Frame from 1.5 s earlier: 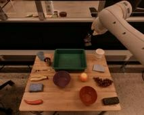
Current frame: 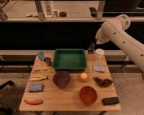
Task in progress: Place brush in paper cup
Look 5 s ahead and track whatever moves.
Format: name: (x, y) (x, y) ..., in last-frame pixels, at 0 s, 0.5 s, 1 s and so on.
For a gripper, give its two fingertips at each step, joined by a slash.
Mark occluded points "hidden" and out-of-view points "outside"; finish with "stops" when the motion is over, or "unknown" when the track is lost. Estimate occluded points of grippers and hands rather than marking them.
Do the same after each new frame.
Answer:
dark brush: (91, 49) (92, 52) (97, 49) (102, 48) (102, 46) (104, 47) (104, 47) (103, 47) (102, 47) (102, 48) (101, 48)
robot's right gripper: (98, 39)/(98, 38) (98, 42)/(98, 41) (103, 39)/(103, 38) (107, 39)/(107, 38) (108, 37)/(108, 36) (110, 38)/(110, 37) (109, 38)/(109, 37) (109, 37)/(109, 36) (109, 38)/(108, 37) (108, 38)/(108, 37) (106, 39)/(106, 38)

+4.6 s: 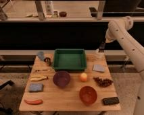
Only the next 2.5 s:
dark brush: (102, 48) (101, 49) (100, 49) (100, 50) (99, 51) (98, 52)
robot's right gripper: (108, 38)/(108, 38) (106, 39)/(106, 38) (106, 39)/(105, 38) (105, 39)/(105, 38) (106, 41)/(105, 35) (106, 44)/(104, 30)

